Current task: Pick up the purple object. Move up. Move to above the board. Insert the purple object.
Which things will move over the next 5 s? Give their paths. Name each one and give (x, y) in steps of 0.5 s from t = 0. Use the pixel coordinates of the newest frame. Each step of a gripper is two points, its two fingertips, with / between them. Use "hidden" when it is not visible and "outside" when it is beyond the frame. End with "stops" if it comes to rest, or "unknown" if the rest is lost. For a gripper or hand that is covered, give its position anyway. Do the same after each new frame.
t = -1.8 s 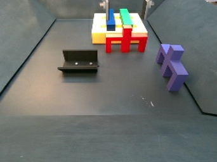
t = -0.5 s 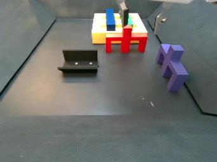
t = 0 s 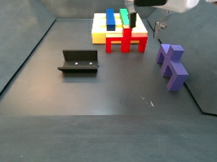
purple three-legged block: (172, 66) (172, 66) (172, 66) (172, 66) (172, 66) (172, 66) (172, 66) (170, 65) (170, 64) (171, 61) (177, 45)
gripper: (133, 27)/(155, 37) (142, 33)/(156, 46) (155, 42)/(164, 56) (170, 43)/(178, 58) (170, 47)/(179, 62) (169, 46)/(178, 61) (171, 50)/(175, 57) (170, 48)/(174, 55) (170, 47)/(174, 54) (171, 49)/(175, 56) (177, 26)/(183, 32)

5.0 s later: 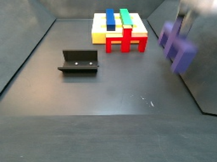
purple three-legged block: (177, 45) (196, 14) (176, 1) hidden hidden hidden hidden hidden (117, 0) (117, 2) (118, 2)
gripper: (177, 26)/(183, 32) outside outside outside outside outside outside outside outside outside outside

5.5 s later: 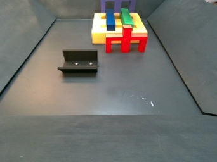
purple three-legged block: (118, 3) (119, 3) (119, 3) (118, 3) (118, 2) (118, 3) (119, 4) (119, 5) (118, 6) stops

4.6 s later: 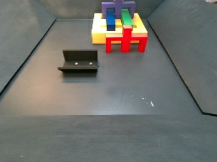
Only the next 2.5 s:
purple three-legged block: (118, 7) (117, 8) (118, 8) (118, 9) (118, 11) (118, 13)
gripper: outside outside outside outside (113, 1)/(121, 1) (113, 5)/(121, 5)

